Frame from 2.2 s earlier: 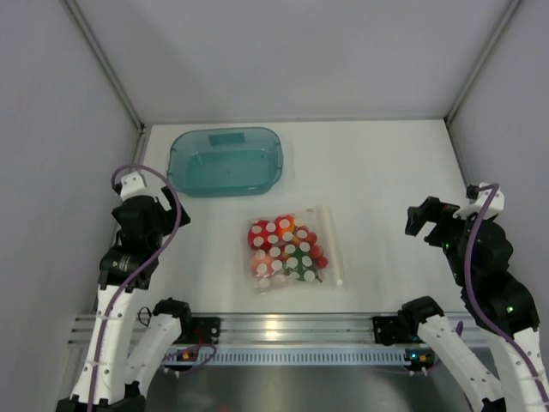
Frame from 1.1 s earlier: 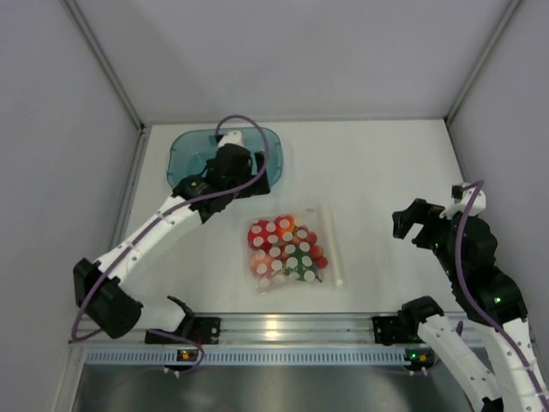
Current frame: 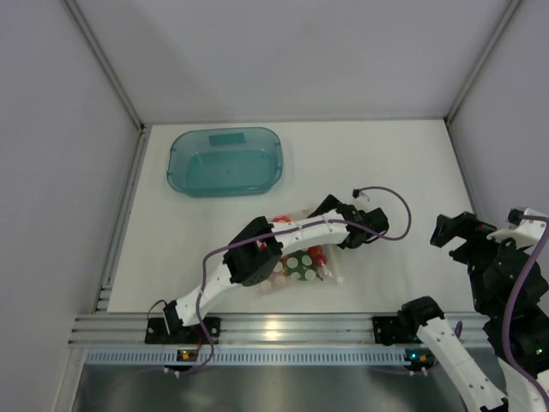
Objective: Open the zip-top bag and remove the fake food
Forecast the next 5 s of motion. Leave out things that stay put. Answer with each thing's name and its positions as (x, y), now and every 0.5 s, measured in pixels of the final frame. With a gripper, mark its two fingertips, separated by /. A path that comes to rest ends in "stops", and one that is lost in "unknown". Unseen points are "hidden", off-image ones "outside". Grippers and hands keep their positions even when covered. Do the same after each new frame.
clear polka-dot zip-top bag: (293, 249) (294, 244) (295, 238) (293, 228) (279, 231) (276, 229) (272, 229) (271, 229) (272, 229) (279, 232) (288, 237)
fake lychee bunch with green leaves: (304, 254) (303, 250) (303, 245) (302, 236) (287, 241) (285, 238) (281, 239) (279, 239) (280, 239) (289, 242) (300, 246)
pink fake peach: (262, 265) (263, 263) (269, 259) (281, 247) (261, 251) (262, 249) (257, 248) (254, 249) (259, 249) (274, 256) (293, 264)
deep red fake fruit: (262, 236) hidden hidden (272, 228) hidden hidden hidden hidden hidden hidden (275, 250)
robot's left gripper: (308, 218)/(328, 234) (313, 225)/(313, 225) (297, 197)/(297, 197) (275, 190)/(275, 190) (261, 195)/(261, 195) (254, 190)/(254, 190) (252, 189)/(252, 189) (251, 188)/(251, 188) (250, 188)/(250, 188) (235, 201)/(252, 189) (236, 193)/(270, 183)
robot's right gripper: (441, 214)/(480, 228) (437, 215)/(475, 227) (387, 225)/(418, 226) (350, 239)/(368, 221) (333, 244)/(340, 228) (321, 239)/(326, 225) (310, 236)/(314, 226) (307, 232)/(311, 223) (307, 231)/(307, 229) (308, 229)/(308, 228) (312, 222)/(312, 221)

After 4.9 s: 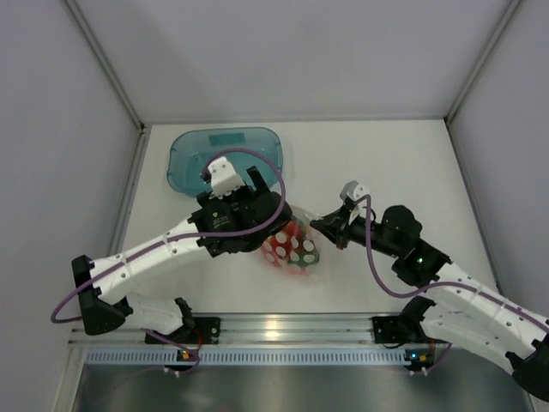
clear polka-dot zip-top bag: (287, 235) (291, 242) (290, 246) (289, 247) (287, 246) (293, 244) (314, 245) (319, 241) (318, 245) (317, 249) (317, 250)
fake lychee bunch with green leaves: (298, 245) (302, 248) (302, 254) (301, 255) (301, 255) (308, 252) (329, 247) (334, 241) (330, 248) (327, 251) (327, 252)
red-orange fake tomato: hidden (270, 234) (267, 236) (265, 235) (264, 236) (270, 239) (291, 240) (297, 236) (295, 237) stops
pink fake peach: (292, 264) (296, 266) (300, 270) (300, 272) (299, 271) (305, 269) (332, 270) (338, 265) (337, 273) stops
deep red fake fruit: (274, 250) (277, 252) (281, 254) (281, 254) (280, 255) (286, 257) (307, 259) (314, 255) (312, 257) stops
robot's left gripper: (223, 198)/(255, 182) (280, 186)/(310, 201) (321, 205)/(326, 240) (323, 222)/(320, 243) (321, 234)/(321, 234) (305, 219)/(305, 219) (274, 208)/(274, 209) (266, 204)/(266, 204) (288, 190)/(294, 211) (298, 181)/(303, 204) (301, 188)/(303, 209)
robot's right gripper: (310, 222)/(310, 222) (315, 226)/(315, 226) (314, 235)/(314, 235) (313, 237)/(314, 237) (312, 238)/(312, 237) (320, 228)/(320, 228) (339, 220)/(339, 220) (349, 214)/(349, 214) (336, 224)/(336, 224) (331, 230)/(331, 230) (331, 231)/(331, 231)

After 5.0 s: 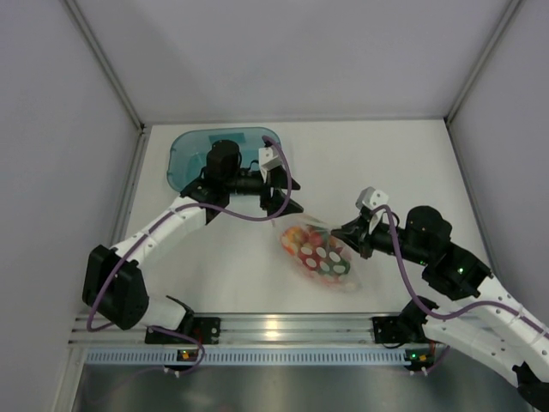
clear polka-dot zip-top bag: (317, 250) (317, 251) (315, 246) (300, 222) (280, 211) (283, 218) (287, 220) (299, 220) (309, 220) (290, 227) (290, 233)
fake lychee bunch with green leaves: (327, 252) (327, 254) (324, 250) (305, 226) (287, 208) (290, 217) (293, 219) (304, 216) (315, 216) (289, 226) (287, 231)
red-orange fake tomato: (293, 239) (294, 241) (293, 241) (278, 234) (260, 228) (263, 235) (271, 239) (292, 238) (312, 240) (295, 249) (297, 253)
pink fake peach: (335, 276) (337, 278) (335, 272) (324, 241) hidden hidden hidden hidden (317, 249) (304, 250) (309, 250)
deep red fake fruit: (311, 259) (312, 260) (310, 258) (289, 237) (251, 223) (254, 233) (265, 238) (284, 242) (314, 252) (300, 258) (307, 258)
robot's left gripper: (301, 188)/(303, 209) (303, 197)/(303, 216) (304, 211)/(304, 211) (288, 189)/(288, 189) (278, 188)/(278, 188) (281, 197)/(281, 197) (284, 200)/(284, 200) (272, 199)/(272, 199) (267, 207)/(267, 207) (249, 210)/(261, 207) (265, 201)/(274, 200)
robot's right gripper: (331, 231)/(331, 231) (331, 230)/(332, 230) (332, 229)/(333, 229) (329, 212)/(330, 211) (323, 203)/(334, 200) (313, 211)/(323, 214) (310, 229)/(311, 229) (353, 198)/(353, 198) (341, 199)/(341, 199) (310, 202)/(311, 202) (301, 202)/(301, 201)

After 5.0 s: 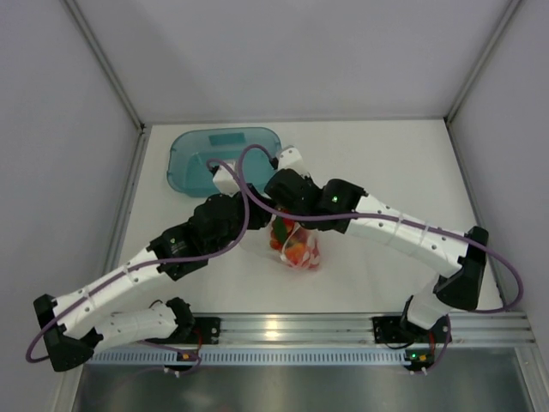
clear polka-dot zip-top bag: (290, 233) (301, 230) (306, 230) (308, 233) (313, 236) (320, 237) (330, 237) stops
fake lychee bunch with green leaves: (287, 232) (296, 230) (303, 227) (307, 230) (313, 233) (321, 235) (329, 236) (329, 235) (323, 226) (317, 213) (312, 201)
red-orange fake tomato: (297, 253) (300, 252) (300, 251) (297, 251) (300, 251) (303, 249) (312, 253) (318, 259) (315, 257) (315, 253) (316, 247)
pink fake peach: (310, 250) (317, 245) (317, 242) (322, 243) (328, 244) (337, 244) (346, 245) (345, 243) (343, 242) (345, 243) (348, 242)
deep red fake fruit: (308, 258) (315, 254) (315, 253) (318, 258) (320, 262) (324, 263) (334, 265) (338, 268) (334, 269) stops
robot's left gripper: (267, 202)/(275, 202) (280, 212)/(286, 212) (284, 211)/(292, 211) (283, 205)/(296, 204) (302, 203)/(315, 203) (319, 207)/(329, 208) (328, 206)/(328, 206) (327, 211)/(327, 211) (320, 202)/(320, 202) (310, 191)/(310, 191) (299, 178)/(299, 178)
robot's right gripper: (301, 201)/(301, 201) (299, 201)/(299, 201) (306, 201)/(306, 201) (306, 211)/(306, 211) (317, 214)/(317, 214) (323, 222)/(323, 222) (330, 221)/(330, 221) (335, 206)/(335, 206) stops

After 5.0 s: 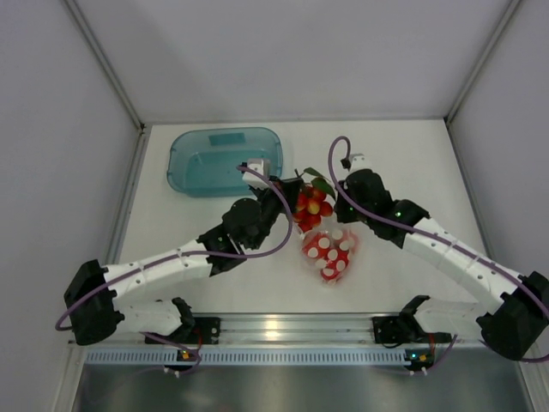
fake lychee bunch with green leaves: (313, 202) (296, 187) (245, 149) (210, 141) (201, 157) (198, 166) stops
red-orange fake tomato: (316, 247) (320, 244) (322, 242) (326, 238) (323, 242) (323, 243) (323, 234) (325, 233) stops
pink fake peach: (347, 242) (350, 244) (353, 245) (352, 244) (346, 239) (345, 238) (343, 228) (347, 231) (349, 233) (352, 235) (356, 240)
deep red fake fruit: (333, 267) (333, 267) (335, 269) (341, 268) (344, 269) (344, 268) (345, 258) stops
robot's left gripper: (300, 179)/(300, 179) (282, 167)/(282, 167) (227, 128)/(227, 128) (195, 118)/(195, 118) (189, 134)/(189, 134) (177, 138)/(203, 131) (195, 112)/(222, 102) (290, 165)/(319, 171) (325, 203)/(338, 206) (325, 215)/(341, 219) (317, 223)/(341, 231)
robot's right gripper: (335, 208)/(335, 208) (334, 211)/(334, 211) (338, 210)/(338, 210) (345, 211)/(346, 211) (344, 216)/(344, 216) (344, 217)/(344, 217) (345, 211)/(345, 211) (346, 208)/(346, 208) (345, 207)/(346, 207) (345, 209)/(345, 209) (349, 214)/(349, 214)

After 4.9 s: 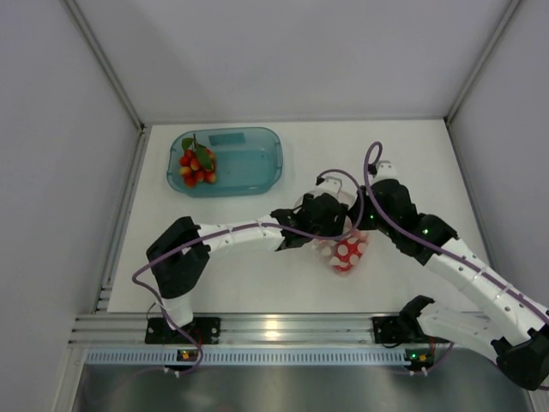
clear polka-dot zip-top bag: (335, 231) (337, 233) (339, 235) (350, 240) (340, 236) (332, 237) (331, 235) (332, 235) (332, 237) (332, 231) (332, 232)
red-orange fake tomato: (328, 235) hidden hidden (341, 229) (327, 221) (293, 191) (239, 144) hidden (230, 161) stops
pink fake peach: (356, 239) (359, 243) (362, 245) (360, 240) (343, 239) (332, 235) (335, 234) (335, 234) (335, 236) (335, 227) (333, 228)
deep red fake fruit: (345, 258) (347, 260) (349, 261) (360, 260) (346, 263) (344, 264) (344, 264) (345, 264) (346, 264) (347, 252) (347, 253)
robot's left gripper: (318, 222)/(340, 229) (320, 229)/(345, 238) (324, 231)/(344, 238) (330, 230)/(349, 241) (320, 218)/(340, 229) (286, 192)/(309, 194) (229, 152)/(251, 145) (221, 151)/(239, 144) (218, 156)/(242, 148) (219, 135)/(245, 125) (281, 158)/(311, 160)

